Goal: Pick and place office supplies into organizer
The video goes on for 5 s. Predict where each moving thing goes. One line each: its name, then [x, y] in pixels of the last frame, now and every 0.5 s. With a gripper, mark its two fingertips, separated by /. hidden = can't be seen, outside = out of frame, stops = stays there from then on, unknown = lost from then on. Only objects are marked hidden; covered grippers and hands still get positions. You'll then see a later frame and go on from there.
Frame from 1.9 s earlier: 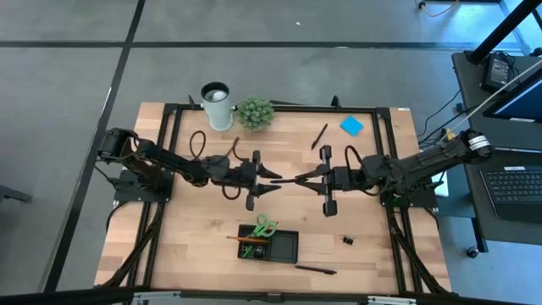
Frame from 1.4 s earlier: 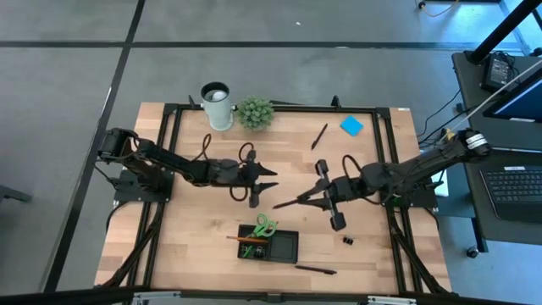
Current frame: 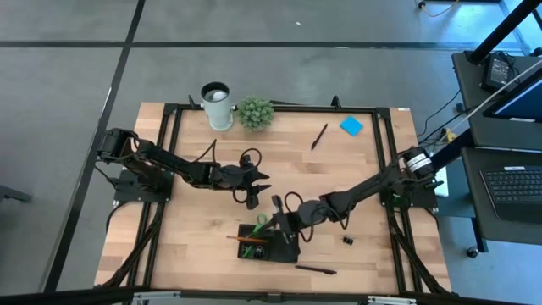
robot's right gripper: [259, 234]/[258, 231] [258, 234]/[257, 230] [257, 234]/[256, 231] [257, 235]/[256, 232] [255, 229]/[255, 226] [254, 229]/[255, 226] [253, 231]/[253, 227] [253, 233]/[254, 228] [260, 233]/[261, 227] [319, 238]/[320, 233] [348, 235]/[350, 230]

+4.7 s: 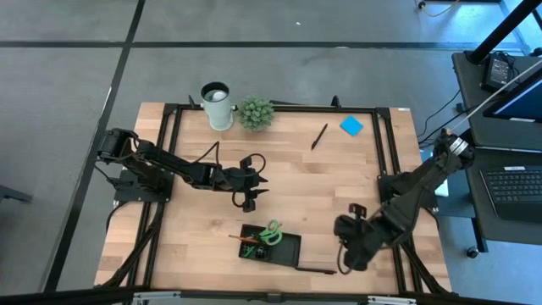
black binder clip: hidden [348, 241] [348, 241] [348, 241] [348, 241] [348, 241] [341, 240] [308, 240] [279, 241] [268, 222] [260, 209]
robot's left gripper: [268, 182]/[269, 190] [268, 183]/[269, 191] [268, 183]/[269, 191] [268, 184]/[270, 191] [268, 184]/[270, 191] [268, 183]/[270, 191] [268, 183]/[270, 191] [263, 186]/[264, 193] [252, 189]/[252, 197] [237, 197]/[236, 205] [250, 198]/[248, 210]
robot's right gripper: [339, 241]/[339, 236] [351, 238]/[352, 235] [349, 237]/[351, 234] [347, 240]/[351, 233] [346, 241]/[350, 233] [347, 241]/[350, 235] [346, 239]/[347, 239] [310, 239]/[310, 239] [281, 249]/[281, 249] [271, 232]/[271, 232] [263, 209]/[263, 209]

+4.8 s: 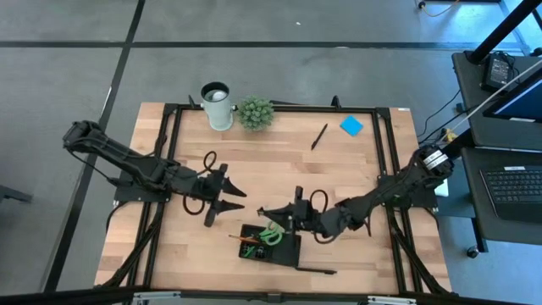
black binder clip: [261, 211] [259, 205] [259, 201] [260, 201] [261, 201] [261, 201] [261, 200] [261, 200] [257, 208] [238, 238] [229, 256]
robot's left gripper: [246, 196]/[244, 206] [258, 196]/[255, 210] [264, 191]/[263, 205] [264, 196]/[263, 203] [264, 198]/[263, 201] [264, 198]/[263, 201] [264, 198]/[264, 201] [264, 198]/[264, 201] [260, 206]/[259, 209] [242, 240]/[240, 243] [228, 255]/[227, 258]
robot's right gripper: [265, 214]/[265, 214] [262, 205]/[262, 205] [262, 203]/[262, 203] [261, 203]/[262, 202] [262, 203]/[262, 202] [261, 204]/[262, 203] [260, 210]/[263, 199] [261, 216]/[264, 202] [266, 227]/[269, 213] [276, 229]/[280, 217] [276, 229]/[280, 217]

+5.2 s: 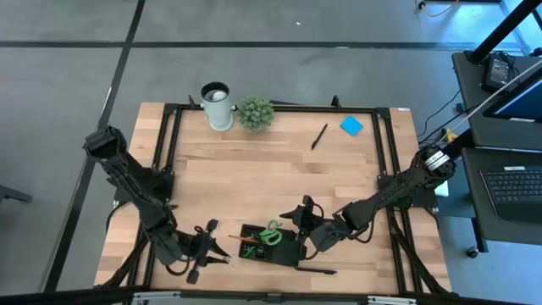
black binder clip: [228, 259] [238, 261] [245, 257] [252, 252] stops
robot's left gripper: [230, 259]/[229, 262] [241, 260]/[240, 263] [251, 255]/[252, 257] [251, 253]/[251, 256] [251, 253]/[252, 257] [251, 252]/[252, 257] [251, 252]/[252, 256] [253, 249]/[254, 253] [256, 265]/[255, 270] [241, 289]/[239, 293] [217, 299]/[216, 302]
robot's right gripper: [276, 229]/[280, 216] [279, 228]/[283, 215] [280, 230]/[283, 217] [280, 230]/[284, 217] [281, 230]/[284, 217] [281, 230]/[284, 217] [281, 230]/[284, 217] [281, 230]/[284, 218] [282, 235]/[285, 223] [296, 238]/[298, 225] [325, 266]/[324, 253]

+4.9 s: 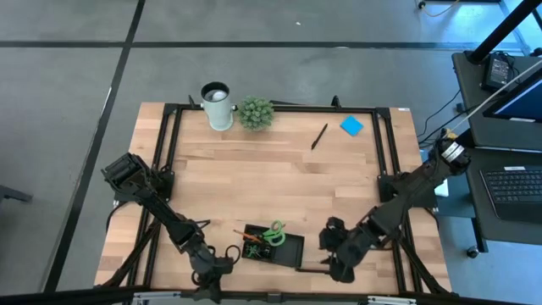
robot's left gripper: [221, 300]/[220, 303] [217, 289]/[217, 293] [217, 288]/[216, 292] [219, 287]/[219, 291] [220, 286]/[219, 290] [220, 286]/[219, 290] [220, 286]/[220, 290] stops
robot's right gripper: [320, 263]/[319, 250] [327, 276]/[326, 262] [329, 280]/[329, 266] [335, 277]/[334, 264] [331, 278]/[331, 266] [331, 276]/[331, 264] [331, 272]/[331, 269] [330, 272]/[330, 269] [330, 272]/[330, 269] [331, 269]/[331, 266] [335, 269]/[335, 266]

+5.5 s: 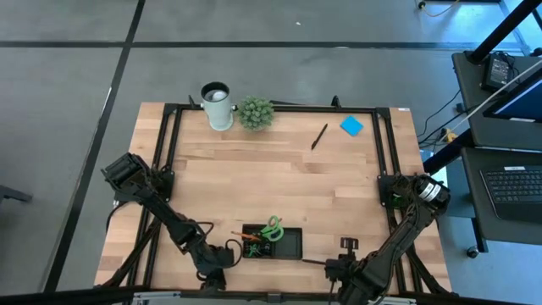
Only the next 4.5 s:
black pen: [322, 263] [324, 253] [320, 237] [307, 230] hidden hidden hidden hidden hidden hidden
robot's left gripper: [225, 285]/[224, 289] [243, 295]/[239, 298] [260, 268]/[253, 274] [277, 220]/[273, 234] [278, 228]/[273, 241] [256, 262]/[250, 274] [218, 279]/[215, 291] [213, 284]/[211, 296] [215, 285]/[215, 296] [214, 284]/[214, 292]
robot's right gripper: [338, 267]/[339, 264] [342, 256]/[342, 253] [316, 237]/[316, 234] [293, 229]/[293, 228] [294, 227]/[294, 227] [297, 224]/[297, 224] [297, 217]/[297, 216] [291, 215]/[292, 214] stops

